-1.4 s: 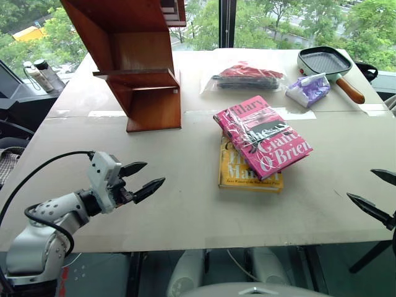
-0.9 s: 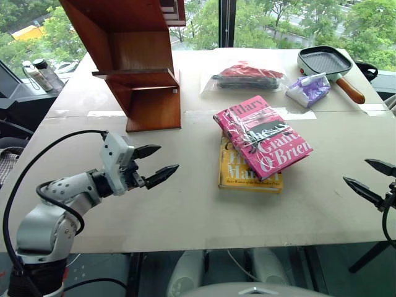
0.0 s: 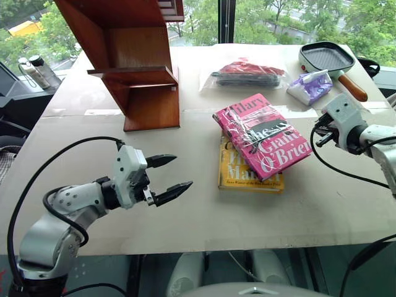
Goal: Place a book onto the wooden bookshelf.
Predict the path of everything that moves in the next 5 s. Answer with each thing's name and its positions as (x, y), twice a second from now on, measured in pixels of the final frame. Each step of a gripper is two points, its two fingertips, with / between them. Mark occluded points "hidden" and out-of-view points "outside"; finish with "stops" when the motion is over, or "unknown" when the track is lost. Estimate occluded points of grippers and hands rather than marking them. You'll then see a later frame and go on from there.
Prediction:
pink hardcover book: (262, 137) (254, 136) (243, 136) (236, 136) (236, 136) (230, 138) (229, 139) (230, 139) (238, 139) (240, 139) (244, 81)
yellow hardcover book: (250, 154) (248, 153) (244, 152) (243, 151) (243, 151) (243, 151) (244, 151) (244, 151) (251, 152) stops
left gripper: (178, 156)/(193, 182) (175, 156)/(192, 181) (171, 159)/(188, 183) (166, 163)/(183, 186) (167, 161)/(185, 184) (167, 162)/(185, 184) (166, 157)/(184, 170) (184, 151)/(191, 146) (209, 146)/(211, 131) (219, 143)/(221, 131) (218, 86)/(222, 86)
right gripper: (301, 130)/(310, 149) (281, 134)/(288, 151) (263, 133)/(269, 149) (256, 131)/(263, 148) (259, 127)/(265, 143) (251, 128)/(257, 144) (284, 127)/(278, 149) (311, 139)/(299, 175) (311, 146)/(295, 185) (309, 148)/(292, 189) (330, 118)/(308, 155)

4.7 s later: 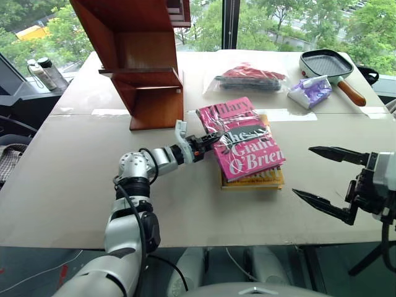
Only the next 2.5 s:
pink hardcover book: (241, 139) (246, 42) (197, 37) (150, 59) (131, 63) (126, 61)
yellow hardcover book: (249, 152) (249, 152) (248, 151) (245, 150) (239, 150) (240, 149)
left gripper: (222, 142)/(224, 133) (216, 48)/(221, 55) (183, 46)/(186, 42) (151, 65)/(150, 50) (134, 68)/(133, 53) (132, 65)/(131, 51)
right gripper: (308, 148)/(291, 189) (344, 98)/(319, 132) (346, 80)/(321, 115) (342, 66)/(319, 101) (343, 58)/(325, 94) (345, 55)/(327, 88)

